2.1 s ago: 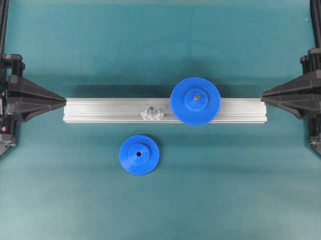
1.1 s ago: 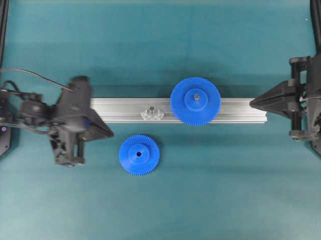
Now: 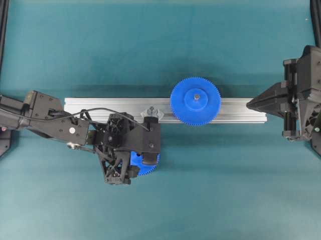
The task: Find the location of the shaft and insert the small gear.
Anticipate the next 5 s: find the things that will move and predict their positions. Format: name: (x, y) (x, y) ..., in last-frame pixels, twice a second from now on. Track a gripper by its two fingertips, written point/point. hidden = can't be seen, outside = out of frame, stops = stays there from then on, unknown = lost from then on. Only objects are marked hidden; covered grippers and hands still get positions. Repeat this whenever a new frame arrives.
small blue gear: (139, 155) (139, 155) (139, 155) (139, 155) (139, 150) (144, 126) (148, 107) (152, 109) stops
left gripper: (140, 142)/(140, 170) (140, 142)/(139, 169) (140, 144)/(139, 167) (140, 145)/(139, 165) (140, 140)/(139, 160) (143, 115)/(142, 136) (148, 97)/(147, 118) (152, 98)/(152, 119) (154, 98)/(154, 118) stops
right gripper: (246, 104)/(246, 106) (248, 104)/(248, 106) (250, 103)/(250, 106) (251, 103)/(251, 106) (252, 103)/(252, 106) (254, 103)/(254, 106) (256, 102)/(256, 105) (257, 99)/(257, 102) stops

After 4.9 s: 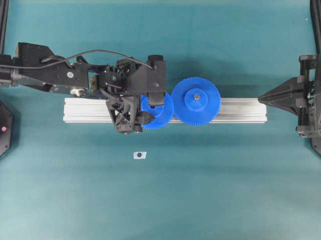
left gripper: (154, 97)/(155, 118) (154, 97)/(155, 118) (149, 93)/(149, 117) (150, 90)/(149, 116) (155, 89)/(155, 115) (157, 89)/(159, 115) (151, 92)/(152, 120) (140, 103)/(142, 134) (130, 98)/(132, 128) (120, 93)/(121, 123) (115, 94)/(116, 123)
right gripper: (258, 98)/(258, 101) (258, 98)/(258, 101) (258, 98)/(258, 101) (258, 98)/(258, 101) (259, 98)/(259, 101) (259, 98)/(259, 101) (259, 97)/(259, 100) (260, 97)/(260, 100) (261, 97)/(261, 100) (262, 96)/(262, 99) (265, 96)/(265, 99)

